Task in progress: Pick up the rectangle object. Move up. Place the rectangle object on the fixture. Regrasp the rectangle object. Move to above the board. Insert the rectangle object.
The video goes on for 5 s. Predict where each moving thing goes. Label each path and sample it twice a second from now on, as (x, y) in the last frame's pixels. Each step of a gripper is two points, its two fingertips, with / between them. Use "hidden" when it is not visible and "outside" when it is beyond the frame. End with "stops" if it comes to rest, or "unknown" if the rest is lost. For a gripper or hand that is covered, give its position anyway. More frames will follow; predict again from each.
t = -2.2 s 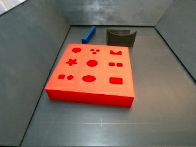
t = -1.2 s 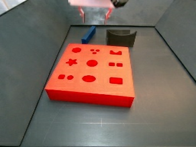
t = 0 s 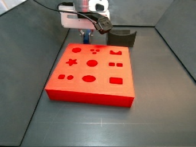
blue rectangular block: (88, 36) (88, 35) (89, 35) (88, 31) (88, 21) (87, 9) (88, 2) (95, 3) (104, 6) (113, 5) (119, 5)
gripper: (91, 42)/(84, 42) (91, 42)/(84, 42) (92, 42)/(85, 41) (92, 38)/(84, 37) (93, 28)/(84, 28) (93, 15)/(84, 15) (92, 4)/(83, 4) (102, 7)/(92, 7) (110, 9)/(100, 9) (119, 9)/(109, 9) (126, 6)/(115, 7)

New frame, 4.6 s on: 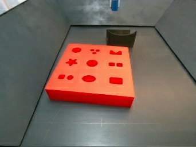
blue rectangular block: (115, 5) (120, 5) (123, 8) (122, 10) (122, 17) (121, 26) (120, 31) stops
gripper: (120, 7)/(110, 8) (127, 6)/(117, 7) (132, 6)/(121, 7) (131, 6)/(121, 5) (130, 12)/(120, 11) (128, 26)/(119, 26) (128, 30)/(119, 29) (135, 27)/(114, 27) (138, 12)/(116, 12) outside outside

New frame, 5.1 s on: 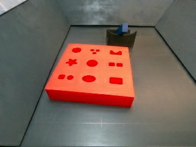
gripper: outside outside outside outside outside outside (139, 1)/(117, 0) (135, 19)/(115, 19) (133, 31)/(114, 32) (125, 31)/(117, 31) (121, 17)/(112, 17)

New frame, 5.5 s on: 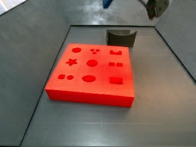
blue rectangular block: (110, 0) hidden hidden (100, 0) (99, 1) (100, 2) (101, 6) (103, 12) (104, 24) (109, 40) (116, 41)
gripper: outside outside outside outside outside outside outside outside (104, 15)/(96, 9) (105, 36)/(100, 27) (109, 37)/(106, 28)

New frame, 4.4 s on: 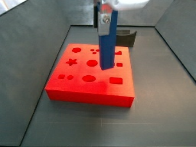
blue rectangular block: (108, 39) (115, 41) (122, 43) (129, 45) (129, 52) (125, 52) (123, 57) (122, 58) (120, 61) (120, 63) (118, 68)
gripper: (105, 35)/(99, 27) (107, 36)/(104, 27) (120, 41)/(117, 32) (129, 41)/(126, 33) (126, 47)/(124, 38) (121, 47)/(121, 39) (120, 53)/(120, 44) (119, 53)/(119, 44) (117, 56)/(117, 47) (117, 57)/(116, 47) (115, 62)/(115, 53)

